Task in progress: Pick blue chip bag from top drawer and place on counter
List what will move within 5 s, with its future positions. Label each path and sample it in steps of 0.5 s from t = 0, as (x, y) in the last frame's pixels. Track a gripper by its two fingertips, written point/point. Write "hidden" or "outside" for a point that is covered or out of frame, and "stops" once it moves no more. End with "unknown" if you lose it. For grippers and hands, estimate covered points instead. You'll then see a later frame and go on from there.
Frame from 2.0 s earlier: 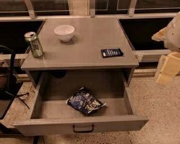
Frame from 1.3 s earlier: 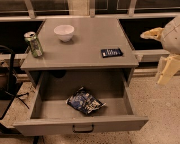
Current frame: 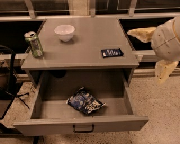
robot gripper with yellow fingers: (127, 33)/(158, 84) (117, 40)/(159, 81) (106, 46)/(159, 77) (100, 45)/(148, 76) (93, 44)/(136, 75) (89, 51)/(130, 80) (86, 60)/(126, 87) (86, 65)/(124, 92) (86, 71)/(123, 96) (85, 76)/(119, 102) (84, 82)/(116, 108)

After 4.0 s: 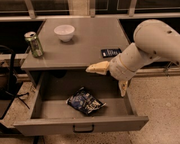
blue chip bag: (85, 102) (85, 102) (85, 102) (85, 102) (85, 102) (85, 102) (85, 102) (85, 102) (84, 102) (79, 100) (77, 99)
robot gripper with yellow fingers: (86, 71)/(123, 96) (85, 76)/(119, 102) (84, 82)/(116, 108) (82, 85)/(113, 111) (81, 87)/(110, 113) (80, 90)/(107, 115) (79, 90)/(105, 116) (78, 90)/(103, 116) (79, 96)/(96, 115) (83, 101)/(90, 109) (84, 103)/(87, 108)

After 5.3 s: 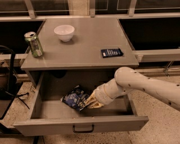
blue chip bag: (77, 99) (75, 97) (75, 94) (77, 91) (78, 89) (76, 85) (76, 77) (73, 58) (67, 39) (62, 26) (62, 26)
robot gripper with yellow fingers: (84, 103)/(87, 107) (82, 99)/(85, 103) (80, 93)/(82, 96) (77, 85)/(80, 88) (75, 77)/(78, 80) (74, 74)/(77, 76) (73, 63)/(76, 66) (69, 42)/(73, 47) (61, 22)/(67, 27) (56, 9)/(62, 14) (57, 10)/(62, 15)

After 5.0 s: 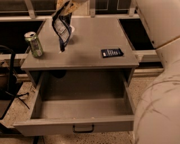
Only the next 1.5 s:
blue chip bag: (62, 26) (66, 33) (69, 41) (68, 47)
robot gripper with yellow fingers: (57, 10)/(62, 15) (63, 17)/(67, 22) (67, 25)/(70, 29) (72, 33)/(75, 37)

